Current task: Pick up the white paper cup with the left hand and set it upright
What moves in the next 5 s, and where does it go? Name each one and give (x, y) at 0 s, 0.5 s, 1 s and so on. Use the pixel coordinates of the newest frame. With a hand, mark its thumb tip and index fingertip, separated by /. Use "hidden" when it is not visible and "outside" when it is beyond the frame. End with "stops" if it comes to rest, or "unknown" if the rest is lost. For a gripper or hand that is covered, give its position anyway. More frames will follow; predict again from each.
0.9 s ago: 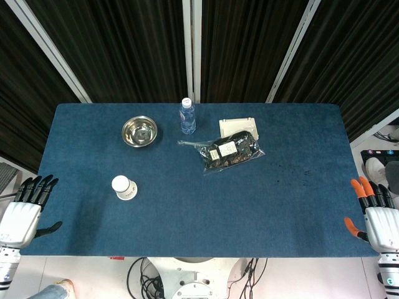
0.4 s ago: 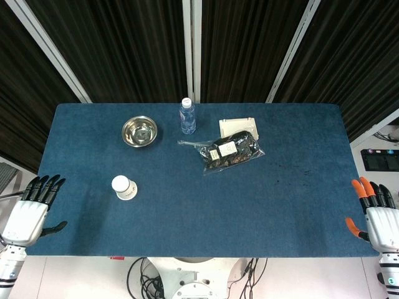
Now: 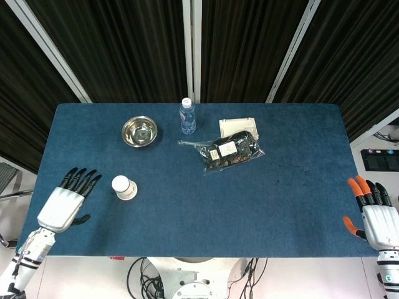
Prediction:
white paper cup: (125, 188) (125, 188) (125, 188) (126, 187) (130, 183) (114, 175) stops
left robot hand: (89, 216)/(100, 176) (121, 202)/(135, 172) (127, 197)/(138, 173) (127, 195)/(136, 176) (129, 193)/(132, 173) (117, 184)/(114, 164) (116, 190)/(112, 163) (119, 195)/(118, 160) (124, 194)/(135, 161) (122, 191)/(132, 162) (122, 188)/(128, 164)

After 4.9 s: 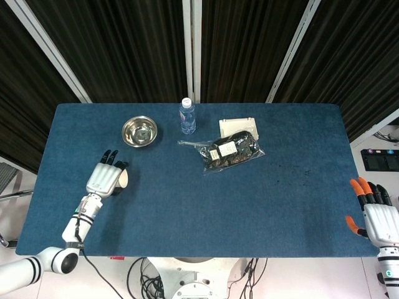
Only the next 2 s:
left robot hand: (121, 189)/(128, 164) (126, 184)/(129, 162) (123, 181)/(121, 160) (114, 180)/(106, 159) (113, 183)/(105, 160)

